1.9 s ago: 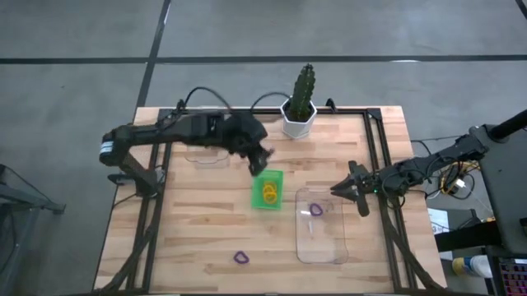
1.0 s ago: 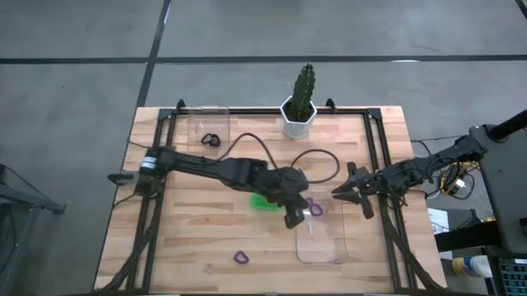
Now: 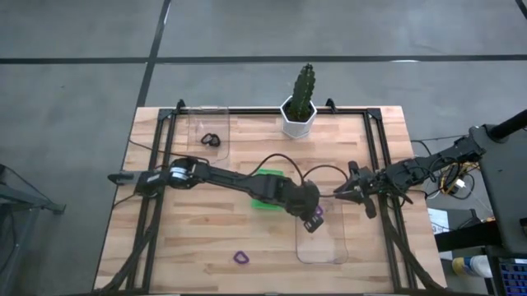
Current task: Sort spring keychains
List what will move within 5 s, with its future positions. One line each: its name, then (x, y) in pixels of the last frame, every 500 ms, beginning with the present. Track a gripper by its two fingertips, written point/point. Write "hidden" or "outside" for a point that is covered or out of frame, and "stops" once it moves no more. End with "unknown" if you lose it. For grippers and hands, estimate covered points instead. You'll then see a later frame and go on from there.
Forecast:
purple spring keychain: (316, 215) hidden hidden hidden hidden hidden (311, 226) stops
robot's left gripper: (313, 211)/(313, 211) (312, 210)/(312, 210) (315, 209)/(315, 209) (311, 209)/(313, 210) (312, 207)/(315, 211) (265, 220)/(269, 225) (239, 240)/(244, 244) (235, 249)/(239, 253) (233, 249)/(237, 253) (228, 243)/(231, 246) (233, 236)/(233, 236)

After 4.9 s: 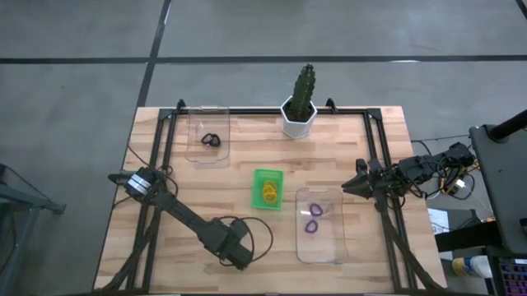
purple spring keychain: hidden (241, 221) (264, 193) (286, 164) (304, 141) (307, 141) stops
robot's left gripper: (232, 239)/(232, 239) (238, 217)/(238, 217) (269, 188)/(269, 188) (288, 142)/(288, 142) (303, 134)/(303, 134) (306, 133)/(306, 133) (306, 133)/(306, 133) (307, 133)/(307, 133) (308, 134)/(308, 134) stops
robot's right gripper: (343, 190)/(342, 188) (343, 189)/(342, 186) (347, 182)/(345, 180) (331, 175)/(330, 167) (318, 157)/(322, 149) (312, 151)/(317, 143) (310, 149)/(316, 141) (307, 146)/(313, 139) (309, 142)/(311, 140) stops

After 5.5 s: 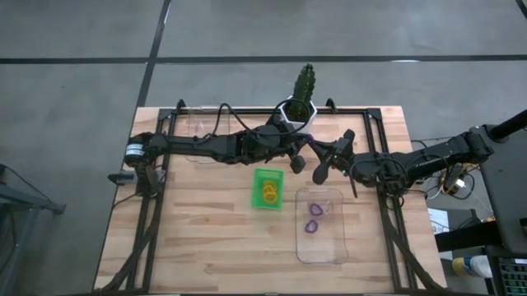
purple spring keychain: (310, 141) (309, 142) (310, 153) (317, 202) (320, 214) (321, 217) (323, 221) (324, 225) stops
robot's left gripper: (309, 137)/(310, 139) (301, 128)/(306, 137) (276, 123)/(282, 131) (242, 144)/(248, 151) (232, 151)/(237, 158) (213, 153)/(216, 161) (204, 154)/(206, 161) stops
robot's right gripper: (310, 142)/(310, 141) (310, 141)/(310, 141) (306, 153)/(306, 152) (319, 209)/(320, 208) (320, 219)/(320, 218) (322, 219)/(322, 218) (321, 220)/(321, 217) (319, 219)/(319, 215) (325, 186)/(325, 182) (336, 189)/(335, 186) (344, 176)/(343, 172)

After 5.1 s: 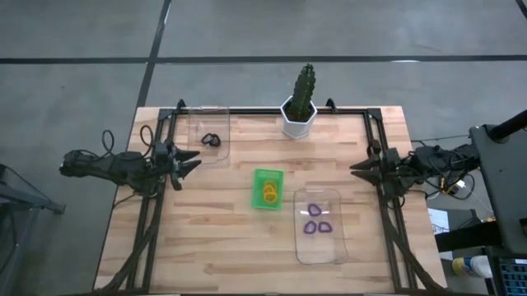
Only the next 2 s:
robot's right gripper: (349, 173)/(348, 170) (342, 184)/(341, 180) (340, 184)/(339, 181) (338, 185)/(336, 181) (334, 178)/(334, 175)

